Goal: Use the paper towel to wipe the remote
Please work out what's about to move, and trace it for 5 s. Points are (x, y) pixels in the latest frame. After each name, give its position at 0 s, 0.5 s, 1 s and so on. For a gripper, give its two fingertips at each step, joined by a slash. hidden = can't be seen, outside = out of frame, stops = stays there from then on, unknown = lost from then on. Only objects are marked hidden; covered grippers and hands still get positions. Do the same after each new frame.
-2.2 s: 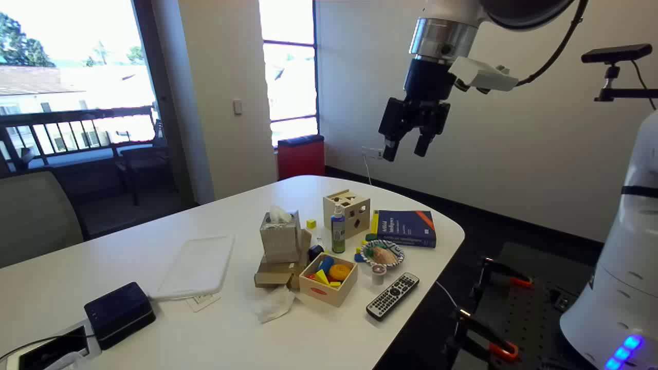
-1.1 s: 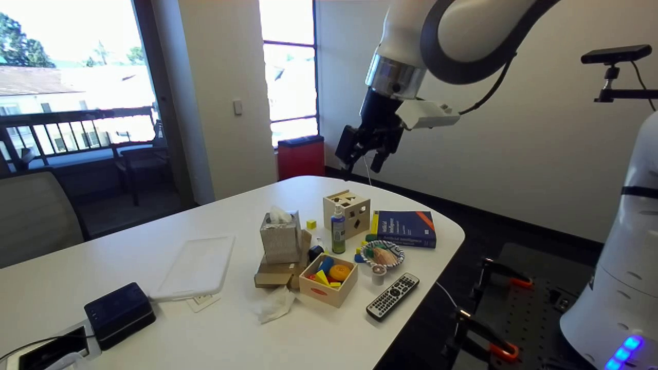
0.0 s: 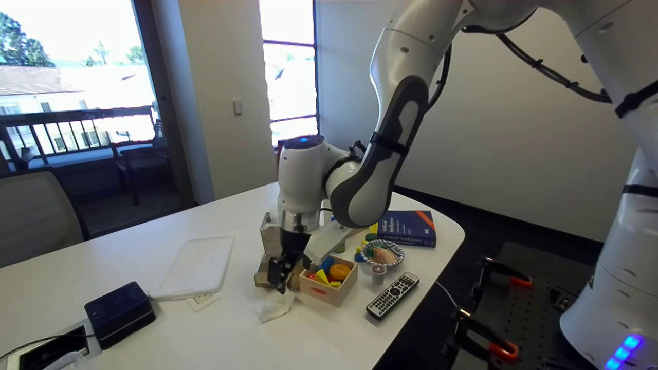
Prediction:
white paper towel: (276, 304) (276, 304) (276, 304) (276, 304) (276, 300) (277, 294) (304, 266) (332, 236) (354, 249) (373, 273) (392, 297)
gripper: (304, 267)/(281, 289) (286, 302)/(265, 325) (268, 303)/(249, 325) (261, 307)/(254, 316) (261, 312)/(259, 314) (270, 297)/(269, 299) (286, 255)/(284, 257) (331, 231)/(329, 233) (367, 249)/(365, 251) (386, 273)/(383, 274) (390, 295)/(387, 296)

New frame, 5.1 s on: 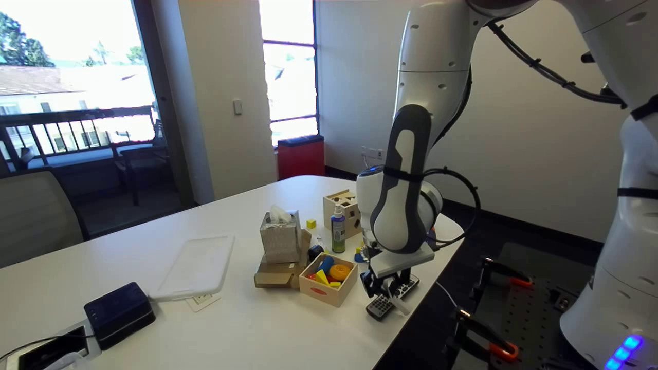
white paper towel: (395, 300) (389, 302) (383, 304) (394, 296) (407, 287) (414, 280) (413, 286) (406, 294) (393, 302) (391, 302) (396, 295)
gripper: (390, 297)/(387, 298) (370, 300)/(367, 301) (371, 304)/(369, 305) (391, 295)/(388, 296) (403, 286)/(401, 287) (412, 277)/(409, 278) (413, 283)/(411, 283) (397, 291)/(394, 291) (383, 299)/(381, 299) (373, 305)/(370, 305) (379, 299)/(377, 300)

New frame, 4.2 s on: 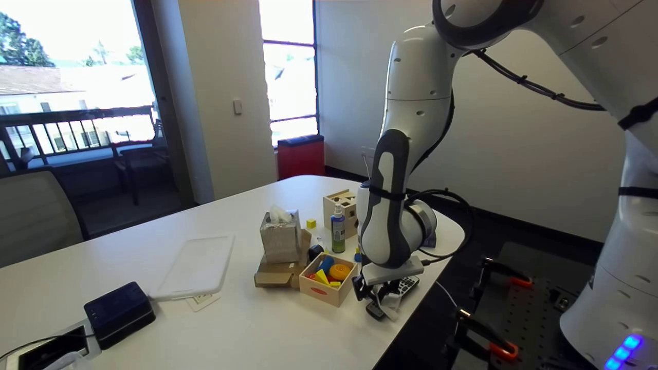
white paper towel: (388, 305) (393, 299) (398, 293) (404, 287) (409, 284) (411, 283) (403, 292) (393, 304) (376, 310) (339, 306) (297, 297)
gripper: (378, 301)/(376, 302) (373, 304)/(371, 305) (385, 293)/(382, 294) (400, 286)/(397, 287) (410, 280)/(408, 281) (411, 279)/(409, 280) (397, 293)/(394, 293) (386, 304)/(384, 305) (371, 308)/(368, 309) (347, 308)/(344, 309) (291, 291)/(289, 293)

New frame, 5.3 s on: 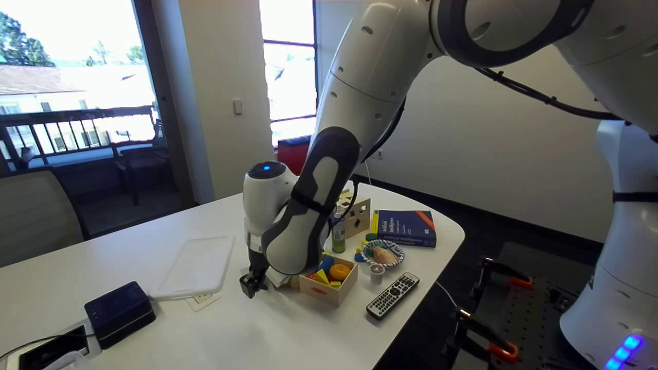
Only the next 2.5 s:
white paper towel: (272, 286) (275, 300) (271, 311) stops
gripper: (266, 287)/(264, 289) (271, 294)/(268, 297) (272, 290)/(257, 306) (273, 259)/(249, 280) (305, 228)/(281, 246) (332, 215)/(307, 230)

